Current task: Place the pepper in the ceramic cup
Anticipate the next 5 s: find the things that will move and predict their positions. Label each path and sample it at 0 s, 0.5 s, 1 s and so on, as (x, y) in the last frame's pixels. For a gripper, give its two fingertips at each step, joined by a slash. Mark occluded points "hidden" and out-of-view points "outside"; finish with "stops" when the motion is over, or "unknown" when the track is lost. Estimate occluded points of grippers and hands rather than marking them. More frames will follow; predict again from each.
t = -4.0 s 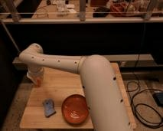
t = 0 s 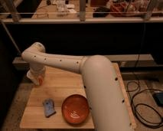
red chili pepper: (40, 81) (40, 80) (38, 78) (36, 77) (35, 76) (33, 76) (32, 75) (31, 74) (30, 73) (29, 73) (27, 72)
robot's right gripper: (44, 80)/(38, 81) (43, 80)/(39, 81) (39, 78)/(38, 78) (37, 76)/(36, 76) (33, 72)/(31, 72) (31, 69)/(30, 69) (34, 71)/(33, 70) (33, 72)/(32, 72) (32, 73)/(31, 73) (30, 73)/(29, 73) (28, 72)/(27, 71)

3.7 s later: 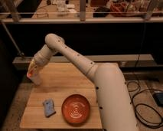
red chili pepper: (31, 73) (30, 73) (28, 72) (26, 72) (25, 71) (27, 71) (28, 71) (29, 73) (29, 72) (29, 70) (30, 70)
robot's right gripper: (33, 72)/(31, 72) (32, 74)/(31, 73) (29, 73)/(28, 72) (26, 72)/(25, 71) (25, 72)/(24, 71) (27, 72)/(26, 71) (28, 71)/(28, 70) (29, 73)/(28, 72) (30, 71)/(30, 70) (31, 69)/(30, 68) (30, 70)/(30, 67)

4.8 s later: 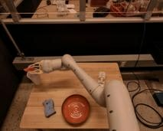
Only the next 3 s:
red chili pepper: (30, 69) (30, 70) (30, 70) (25, 68) (25, 69) (26, 69) (28, 70)
robot's right gripper: (30, 69)/(30, 68) (31, 73)/(29, 65) (30, 72)/(29, 64) (26, 68)/(26, 67) (27, 68)/(27, 67) (28, 70)/(28, 66) (30, 76)/(29, 60)

